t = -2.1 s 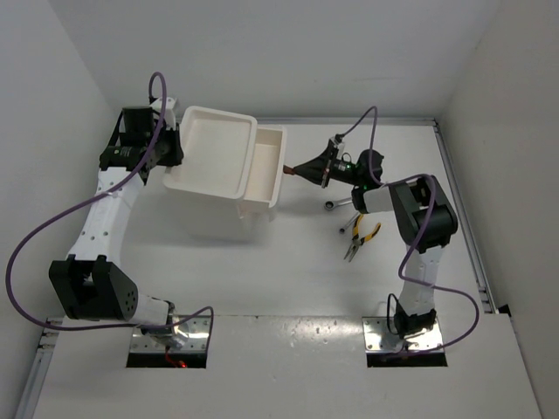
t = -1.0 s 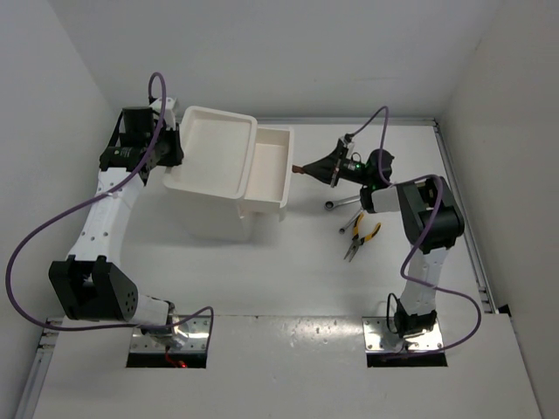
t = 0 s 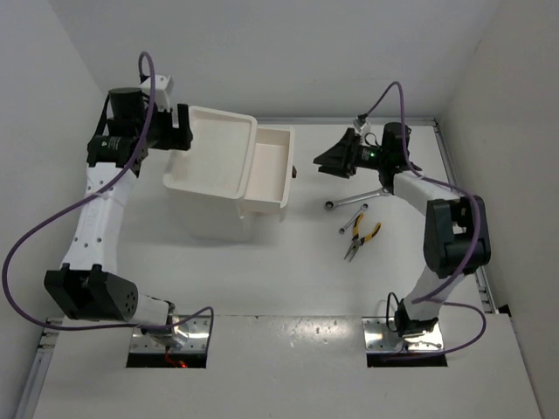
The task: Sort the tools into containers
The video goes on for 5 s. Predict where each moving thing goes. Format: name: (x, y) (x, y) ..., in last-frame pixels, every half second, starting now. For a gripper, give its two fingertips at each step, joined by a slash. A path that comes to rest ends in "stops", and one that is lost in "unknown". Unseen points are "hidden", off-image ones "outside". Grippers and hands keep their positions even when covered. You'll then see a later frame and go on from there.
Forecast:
robot's left gripper: (163, 131)/(192, 135) (120, 126)/(160, 123) (126, 135)/(165, 137) (133, 138)/(171, 141) (139, 141)/(175, 144) (134, 141)/(171, 144) (130, 144)/(166, 145) (128, 150)/(162, 151) (125, 151)/(160, 151) (127, 150)/(162, 151) (130, 150)/(163, 150)
robot's right gripper: (315, 160)/(319, 168) (355, 196)/(369, 201) (381, 227)/(385, 213) (379, 231)/(377, 218) (366, 217)/(362, 206) (365, 237)/(359, 228) (364, 234)/(356, 223) (359, 235)/(352, 225) (363, 237)/(357, 229) (364, 240)/(361, 237) (365, 242)/(364, 240)

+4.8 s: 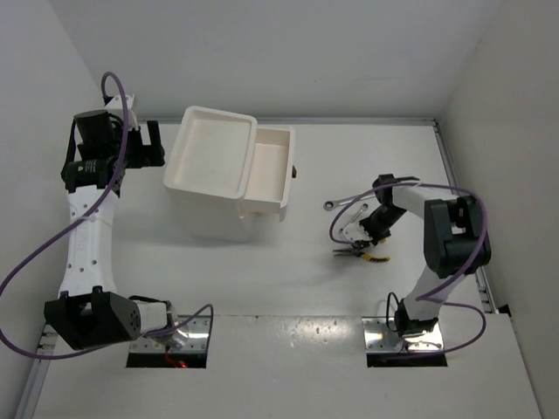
yellow-handled pliers: (363, 251) (357, 206) (327, 148) (291, 146) (273, 160) (272, 175) stops
robot's left gripper: (129, 150)/(163, 150) (131, 151)/(164, 149) (136, 152)/(169, 150) (137, 153)/(170, 151) (138, 156)/(171, 154) (140, 158)/(172, 155) (146, 146)/(176, 146) (175, 149)/(188, 151) (179, 151)/(183, 151) stops
robot's right gripper: (365, 246)/(363, 244) (362, 214)/(363, 212) (338, 144)/(340, 144) (293, 151)/(295, 151) (279, 165)/(281, 165) (265, 158)/(281, 157) (301, 140)/(309, 138) (310, 174)/(322, 171) (306, 190)/(312, 186) (314, 193)/(316, 175) (303, 184)/(304, 162)

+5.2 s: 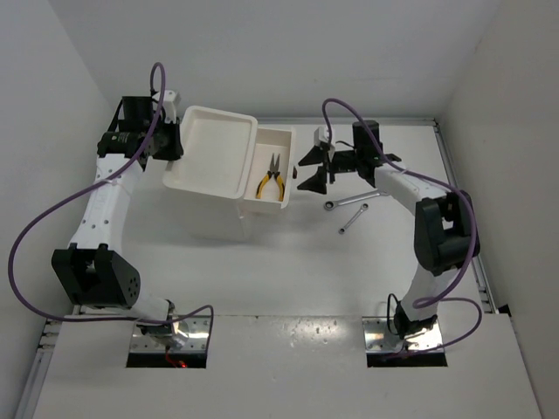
white drawer with brown handle: (258, 166) (252, 166) (245, 164) (232, 163) (218, 161) stops
yellow-handled pliers: (272, 179) (267, 179) (260, 178) (253, 176) hidden hidden hidden hidden hidden hidden hidden
robot's left gripper: (179, 151)/(184, 151) (180, 151)/(184, 151) (180, 151)/(184, 151) (180, 151)/(184, 151) (180, 150)/(184, 151) (173, 150)/(198, 154) (132, 98)/(171, 100) (133, 132)/(170, 133) (139, 141)/(174, 142) (140, 149)/(174, 149) (141, 151)/(174, 151)
robot's right gripper: (297, 186)/(298, 164) (287, 175)/(289, 154) (280, 179)/(283, 156) (267, 181)/(270, 156) (250, 179)/(255, 155) (273, 166)/(282, 143) (336, 174)/(358, 159) (366, 207)/(371, 182) (360, 204)/(356, 187) (352, 205)/(349, 189) (351, 203)/(349, 191)

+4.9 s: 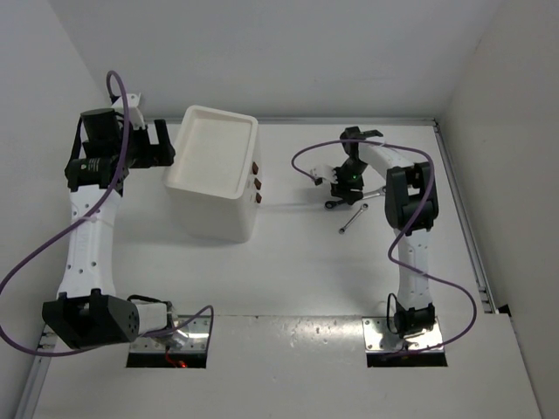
large silver wrench: (357, 198) (357, 197) (357, 197) (356, 197) (336, 186) (311, 149) (243, 126) (229, 140) (217, 152) (212, 160) (212, 160)
robot's right gripper: (351, 204)/(348, 191) (356, 202)/(354, 191) (363, 201)/(361, 196) (360, 199)/(359, 197) (338, 193)/(338, 191) (311, 154)/(312, 154) (242, 129)/(244, 130) (225, 144)/(227, 145) (218, 152)/(220, 153) (203, 151)/(216, 155) (264, 114)/(282, 109)

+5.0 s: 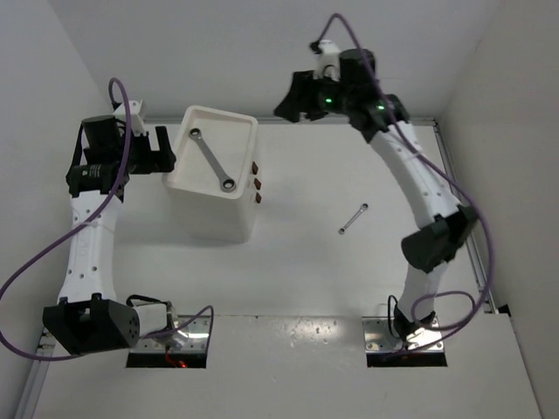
small silver wrench: (353, 219) (353, 219) (353, 219) (353, 219) (353, 219) (356, 218) (361, 213) (342, 177) (273, 124) (241, 135) (227, 136)
robot's right gripper: (276, 111)/(295, 107) (354, 218)/(372, 223) (348, 209)/(364, 215) (349, 214)/(362, 220) (351, 220)/(360, 224) (354, 221)/(357, 222) (360, 217)/(361, 217) (349, 183)/(350, 183) (271, 122)/(272, 121) (242, 138)/(243, 137) (228, 138)/(228, 138)

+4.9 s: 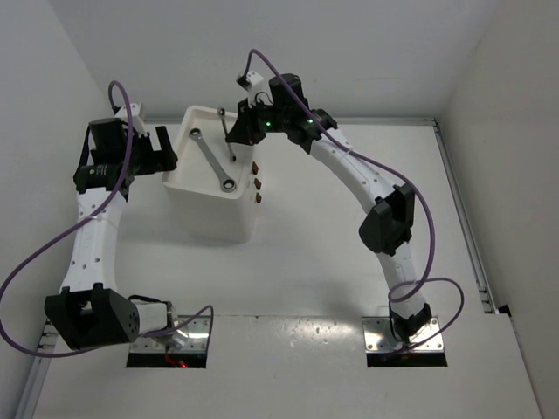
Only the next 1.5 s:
small silver wrench: (227, 134) (223, 144) stops
robot's left gripper: (143, 160)/(175, 157) (143, 160)/(175, 157) (139, 150)/(172, 149) (153, 143)/(186, 151)
robot's right gripper: (228, 138)/(229, 137) (231, 141)/(232, 141) (247, 121)/(264, 111) (352, 168)/(378, 165)

